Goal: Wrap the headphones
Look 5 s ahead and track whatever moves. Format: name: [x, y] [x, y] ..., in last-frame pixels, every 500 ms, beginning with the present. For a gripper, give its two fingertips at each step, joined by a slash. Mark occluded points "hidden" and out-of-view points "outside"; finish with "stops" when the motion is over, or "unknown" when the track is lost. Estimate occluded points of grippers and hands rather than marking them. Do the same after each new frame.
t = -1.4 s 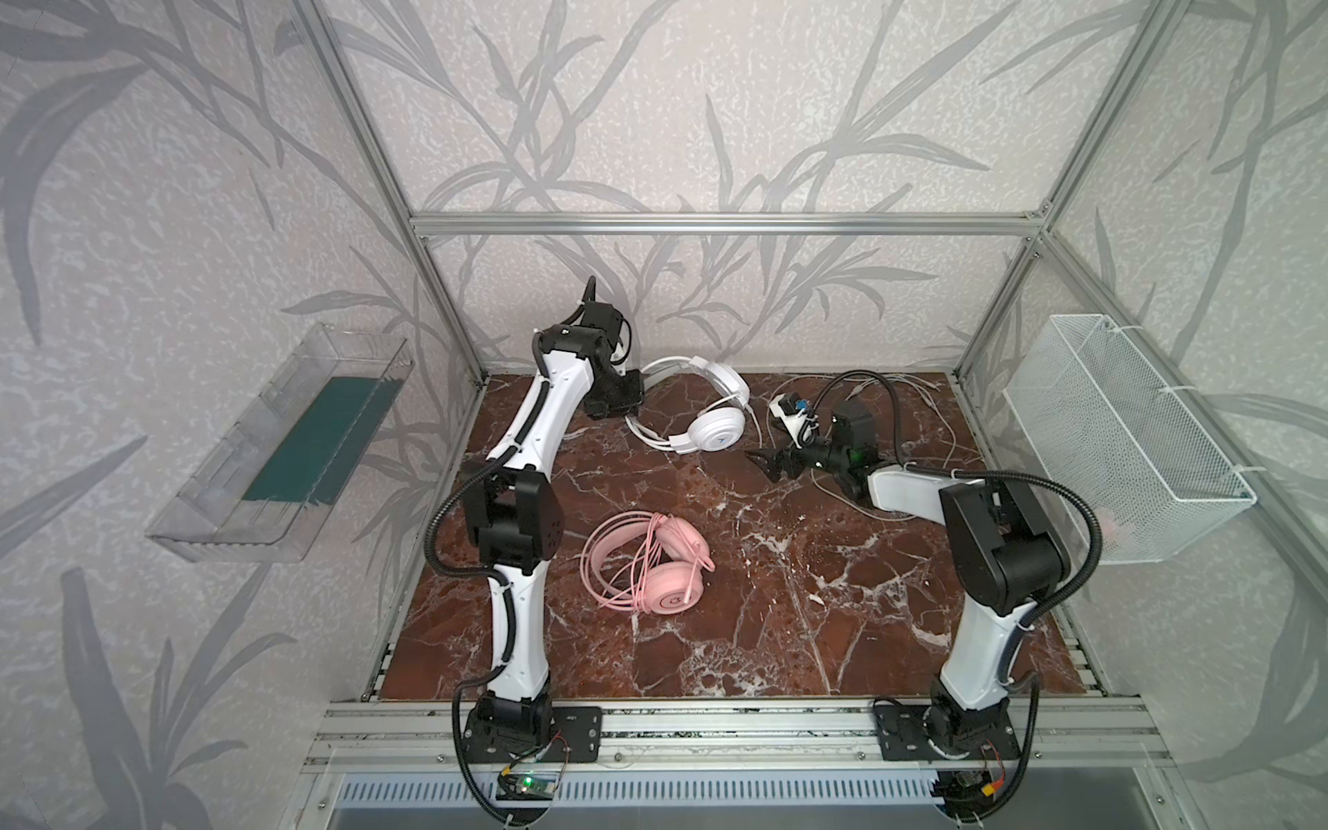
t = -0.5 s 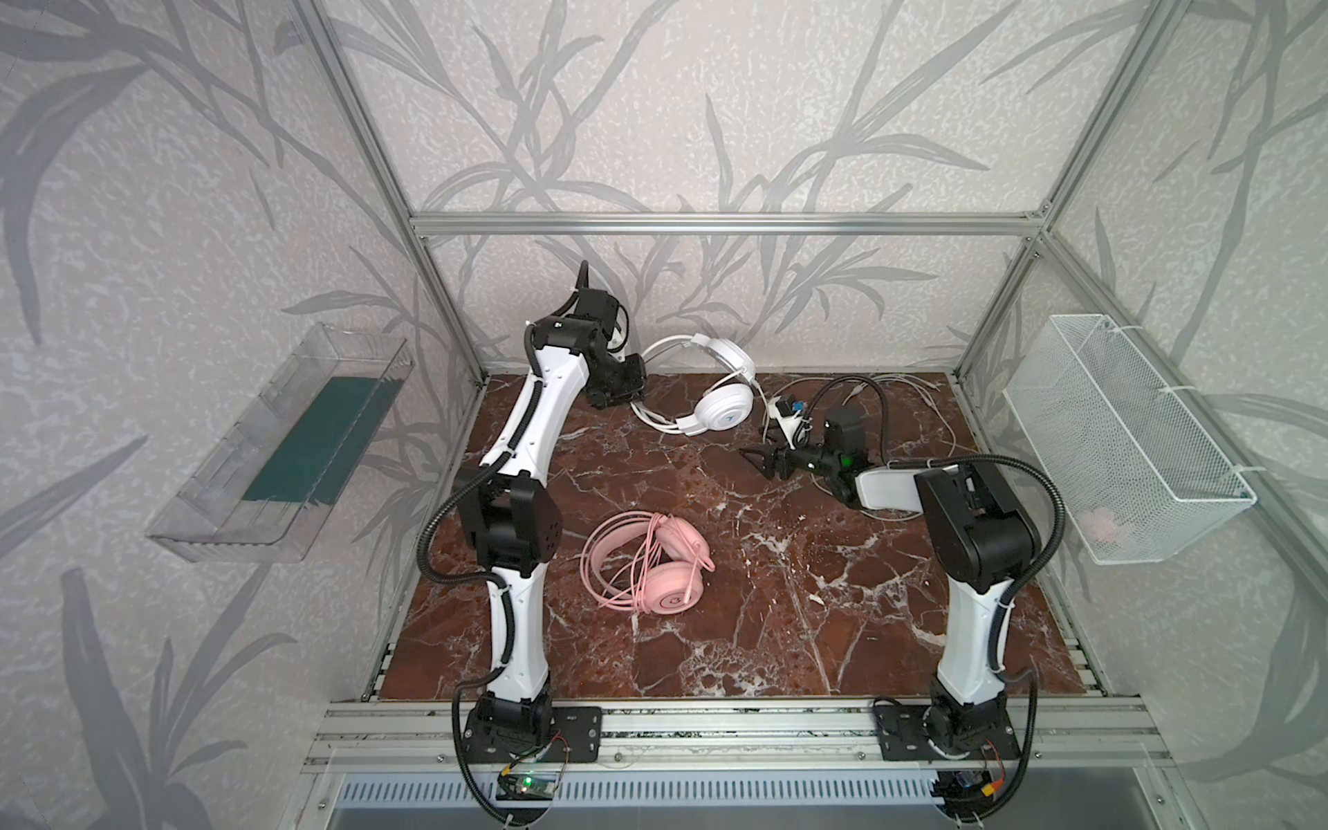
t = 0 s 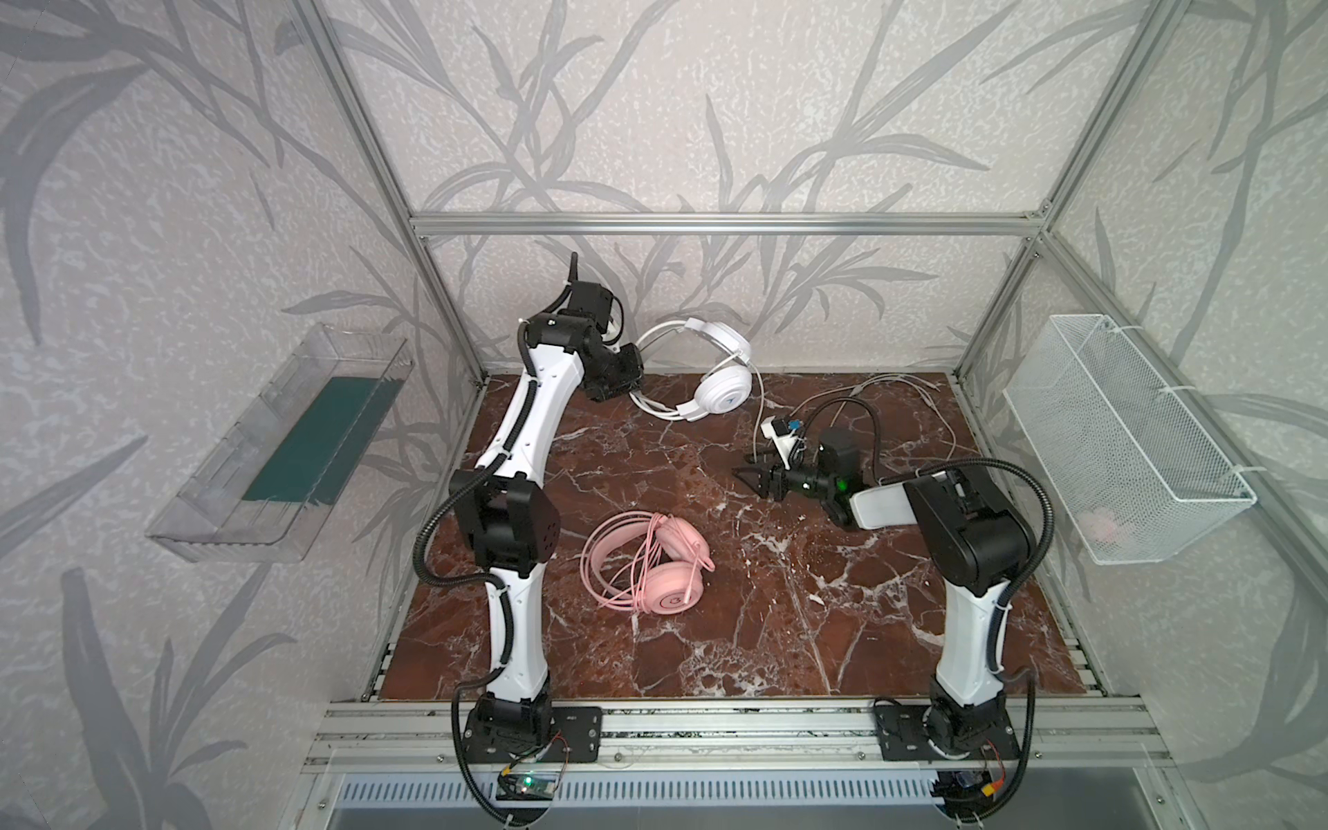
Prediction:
white headphones with cable: [695, 371] [689, 359] [683, 347] [685, 350] [692, 363] [699, 376] [702, 407] [706, 437] [715, 458] [723, 461] [737, 455]
robot's left gripper: [641, 383]/[642, 383] [637, 371]/[637, 371] [631, 364]/[632, 364] [627, 361]/[627, 361] [632, 376]/[632, 376] [643, 386]/[643, 386] [652, 397]/[652, 397] [659, 418]/[660, 418] [667, 434]/[667, 434] [680, 433]/[680, 433] [693, 429]/[694, 429]
robot's right gripper: [734, 470]/[745, 456] [729, 489]/[736, 479] [723, 519]/[728, 508] [734, 540]/[736, 533] [731, 552]/[732, 550] [725, 544]/[725, 541] [743, 506]/[743, 502] [751, 465]/[752, 462] [761, 433]/[761, 430] stops

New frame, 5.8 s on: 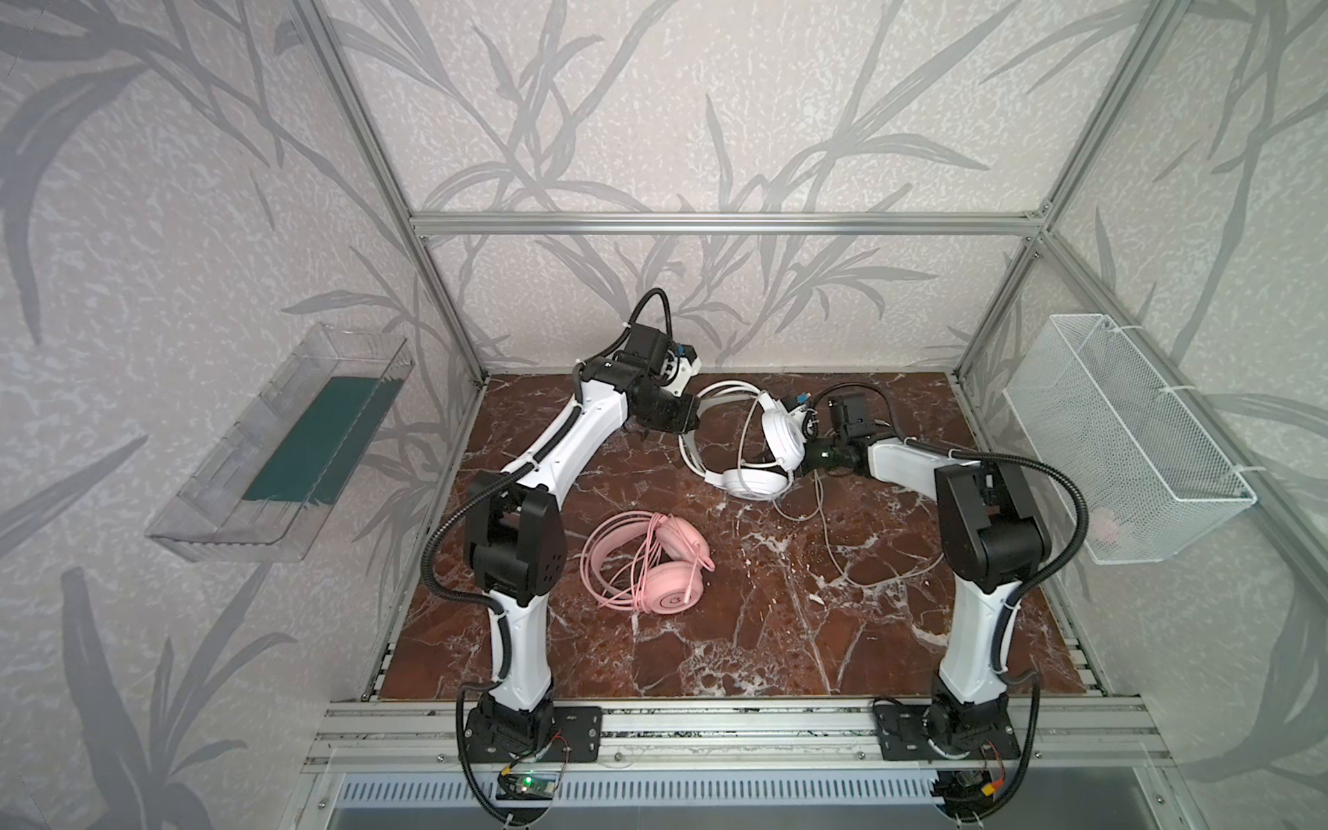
white headphones with cable: [747, 442] [743, 422] [741, 408] [741, 406] [739, 401] [728, 385] [704, 368] [681, 353] [690, 380] [700, 407] [710, 434]
robot's left gripper: [699, 422]/[699, 422] [695, 412]/[695, 412] [695, 403]/[695, 403] [696, 404]/[696, 404] [696, 403]/[696, 403] [683, 391]/[683, 390] [651, 379]/[652, 378] [631, 372]/[631, 372] [622, 383]/[623, 383] [644, 394]/[644, 394] [665, 414]/[665, 414]
robot's right gripper: [754, 461]/[761, 457] [757, 482]/[766, 481] [756, 485]/[765, 484] [748, 465]/[763, 461] [726, 476]/[738, 474] [732, 489]/[736, 489] [742, 510]/[745, 510] [736, 532]/[737, 532] [724, 535]/[725, 534] [734, 505]/[734, 502] [755, 469]/[755, 466]

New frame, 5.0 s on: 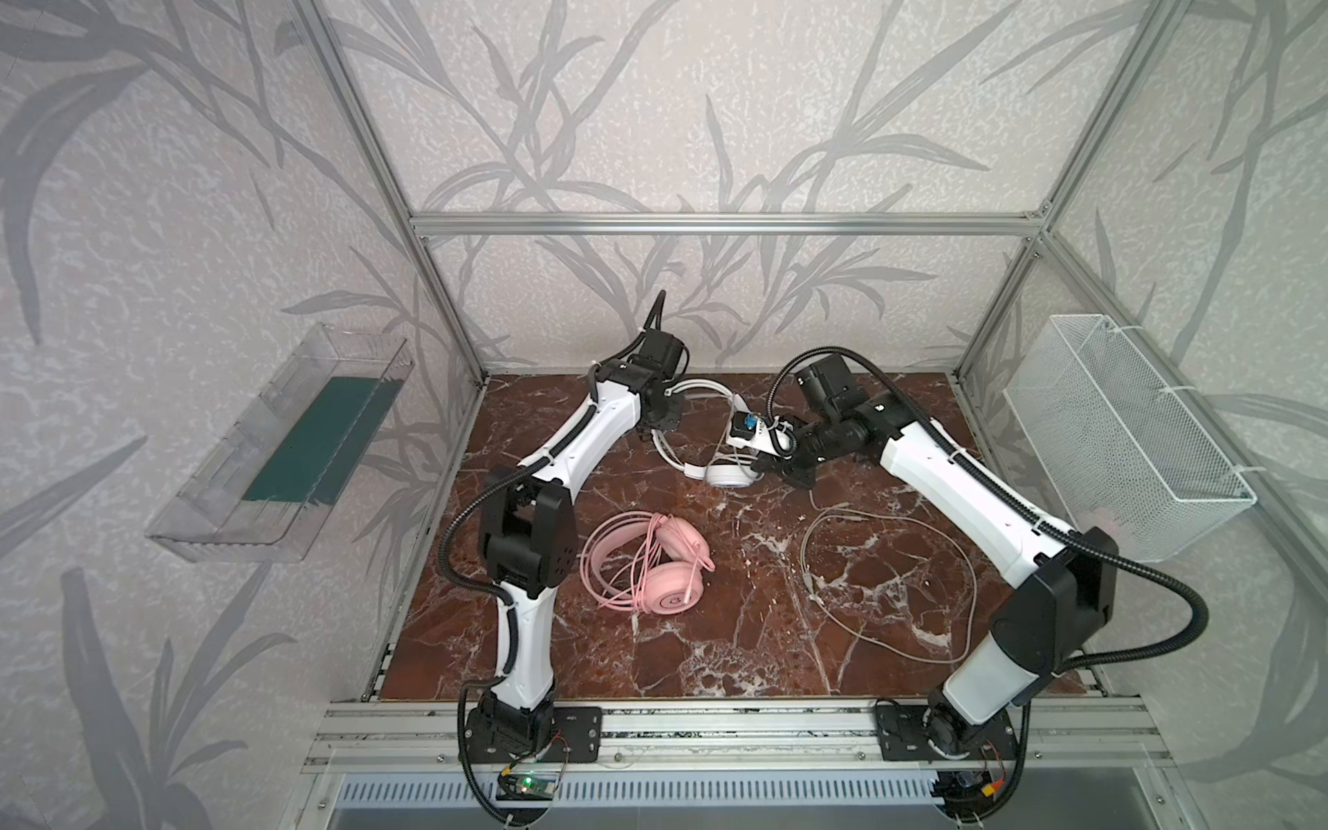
white headphones with cable: [710, 434] [723, 452] [727, 458] [731, 459] [738, 460] [744, 460] [749, 445] [742, 412] [726, 379] [707, 357] [692, 349]
robot's left gripper: [665, 414]/[665, 414] [678, 424]/[678, 425] [685, 427]/[685, 428] [691, 431]/[691, 432] [696, 429]/[696, 429] [704, 431]/[704, 431] [708, 424]/[708, 424] [693, 398]/[694, 398] [674, 378]/[675, 378] [656, 361]/[656, 361] [634, 359]/[634, 359]
robot's right gripper: [755, 469]/[755, 466] [760, 428]/[761, 425] [760, 420]/[761, 417] [757, 412]/[758, 410] [759, 409]/[762, 406] [760, 414]/[766, 410] [760, 455]/[767, 453] [761, 479]/[767, 478] [758, 498]/[762, 497] [754, 508]/[758, 507] [751, 529]/[753, 528]

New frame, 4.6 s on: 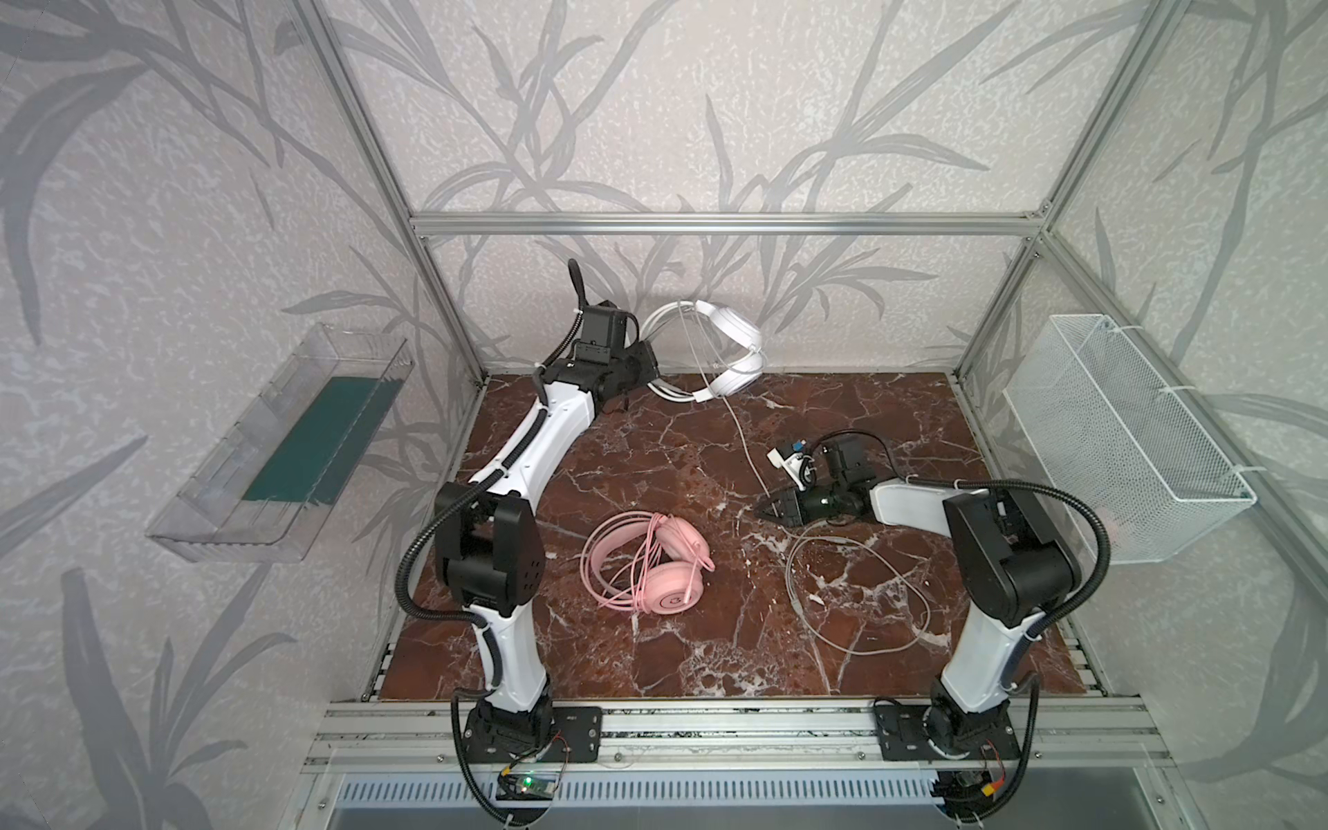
white headphones with cable: [703, 353] [689, 349] [695, 376] [702, 403] [715, 429] [728, 447] [737, 450] [741, 454] [753, 444] [749, 432] [749, 427]
robot's left gripper: [651, 359]/[652, 359] [631, 359]/[632, 359] [628, 374]/[629, 374] [652, 389]/[652, 389] [672, 404]/[673, 404] [691, 417]/[691, 417] [699, 418]/[699, 418] [701, 424]/[702, 425] [711, 416]/[711, 416] stops
robot's right gripper: [754, 514]/[758, 513] [749, 533]/[750, 532] [736, 532]/[737, 531] [741, 482]/[741, 479] [763, 430]/[764, 428] [774, 404]/[775, 402] [773, 404]/[774, 402] [766, 414]/[768, 413] [769, 429]/[775, 427] [766, 448]/[772, 447] [763, 451]/[773, 450]

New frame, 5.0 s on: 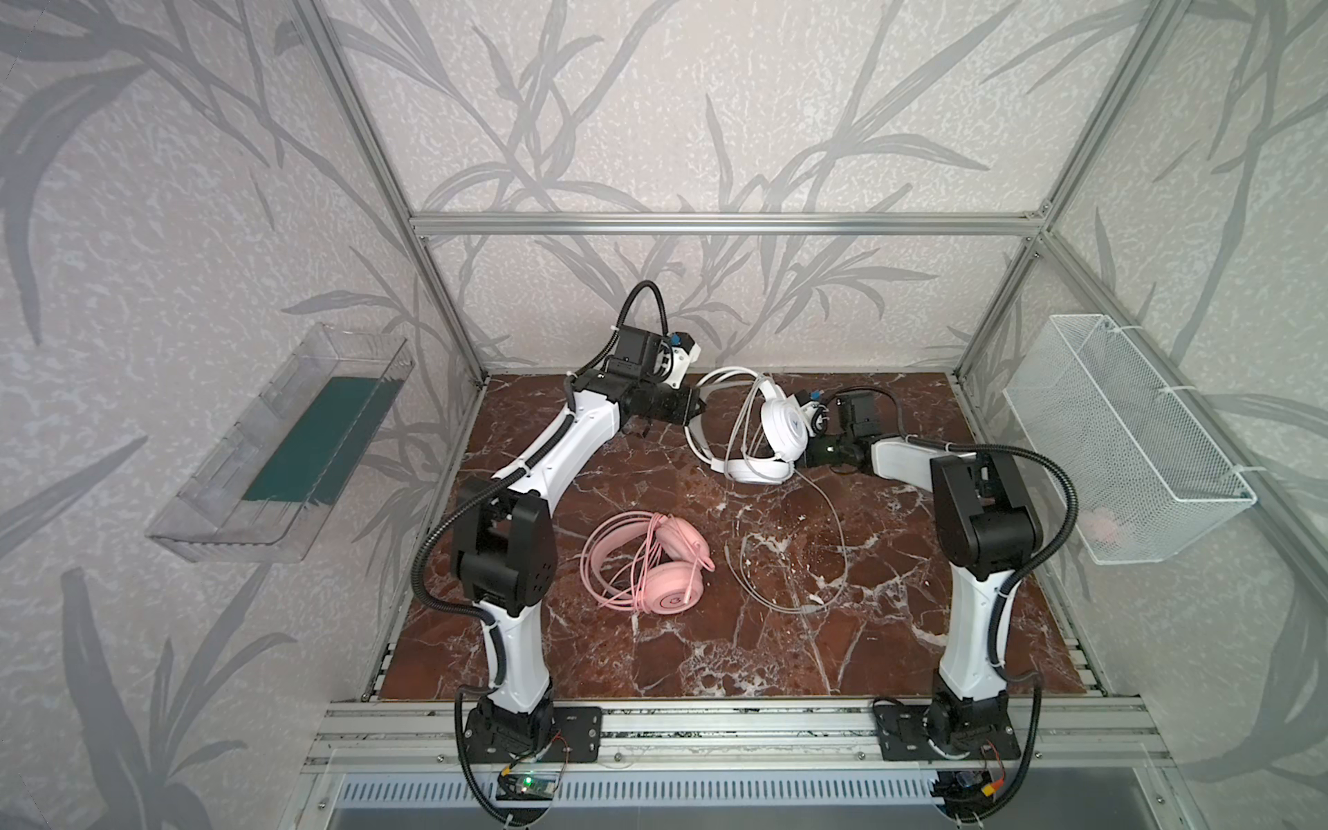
white headphones with cable: [749, 427] [748, 417] [745, 403] [740, 384] [725, 361] [707, 363] [708, 378] [715, 392] [723, 400] stops
robot's left gripper: [707, 406]/[707, 407] [704, 402]/[705, 402] [701, 390]/[702, 390] [695, 376]/[696, 376] [678, 363]/[678, 363] [655, 367]/[655, 367] [647, 375]/[647, 375] [661, 381]/[661, 381] [669, 390]/[670, 390] [677, 388]/[678, 388] [675, 399]/[675, 399]
robot's right gripper: [763, 451]/[773, 450] [765, 449]/[774, 446] [762, 476]/[770, 475] [762, 504]/[769, 504] [757, 520]/[762, 520] [749, 531]/[752, 529] [751, 541]/[753, 540] [750, 518]/[751, 517] [753, 499]/[753, 497] [733, 522]/[733, 520] [728, 506]/[729, 503]

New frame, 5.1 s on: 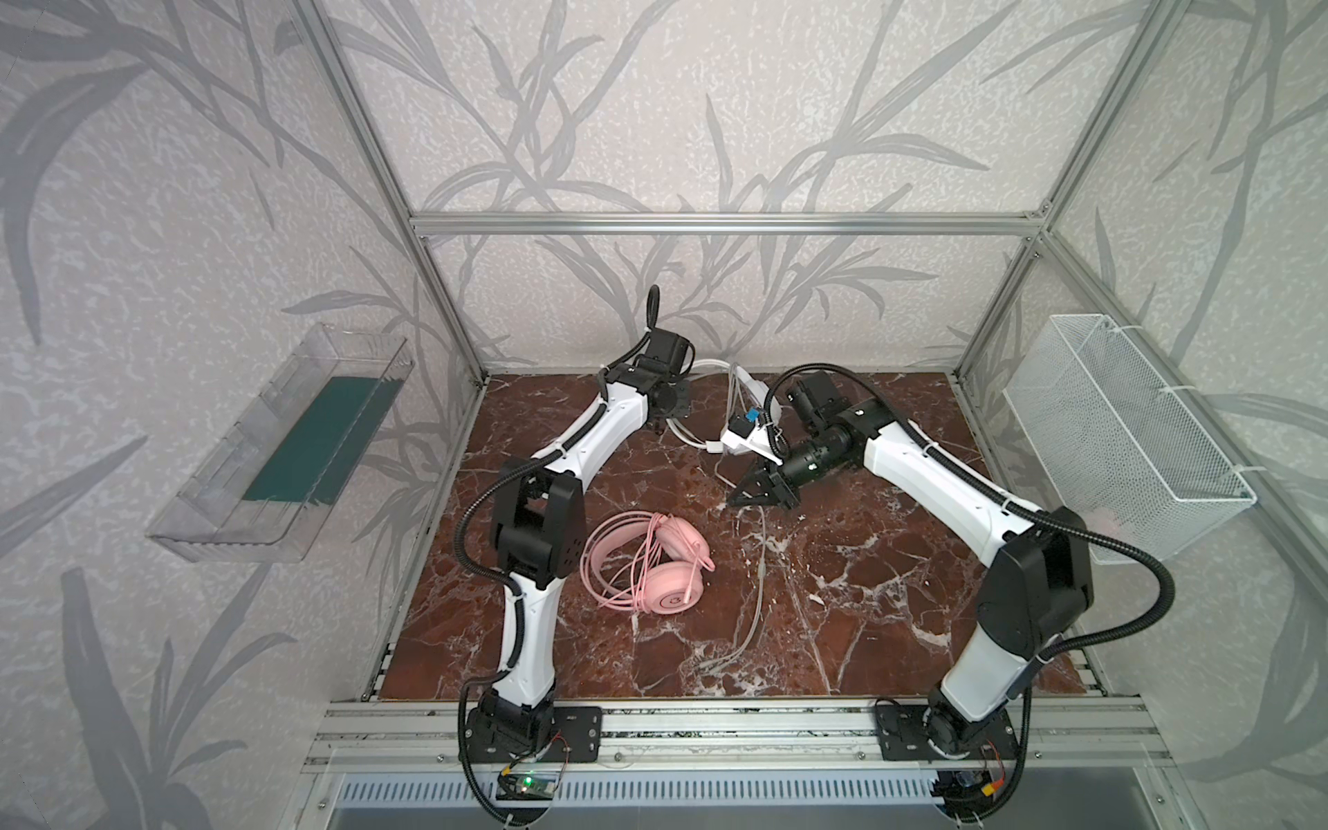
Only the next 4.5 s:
white headphones with cable: [720, 407] [716, 427] [725, 447] [735, 467] [738, 468] [740, 471] [743, 473] [748, 464] [746, 450] [744, 438]
robot's left gripper: [674, 400]/[675, 400] [676, 408]/[676, 408] [686, 418]/[687, 418] [695, 435]/[695, 435] [702, 435]/[702, 435] [704, 437]/[704, 438] [707, 439]/[707, 439] [711, 432]/[711, 432] [704, 424]/[704, 424] [698, 415]/[698, 415]
robot's right gripper: [730, 502]/[730, 500] [748, 470]/[749, 468] [767, 442]/[768, 440] [771, 432]/[772, 429] [772, 423]/[773, 421] [772, 428]/[774, 426] [775, 453]/[779, 451] [770, 474]/[777, 474] [767, 488]/[774, 489] [760, 495]/[769, 497]

